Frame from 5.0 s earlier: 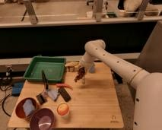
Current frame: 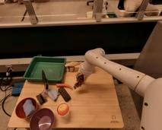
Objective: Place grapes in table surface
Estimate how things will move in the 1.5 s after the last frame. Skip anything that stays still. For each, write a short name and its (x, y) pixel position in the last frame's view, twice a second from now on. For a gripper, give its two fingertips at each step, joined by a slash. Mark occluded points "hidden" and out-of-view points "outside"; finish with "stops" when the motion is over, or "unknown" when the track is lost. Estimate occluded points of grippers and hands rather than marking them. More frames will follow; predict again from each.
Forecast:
robot's right gripper: (81, 79)/(78, 78) (81, 80)/(78, 78) (83, 81)/(76, 77) (87, 82)/(73, 75)

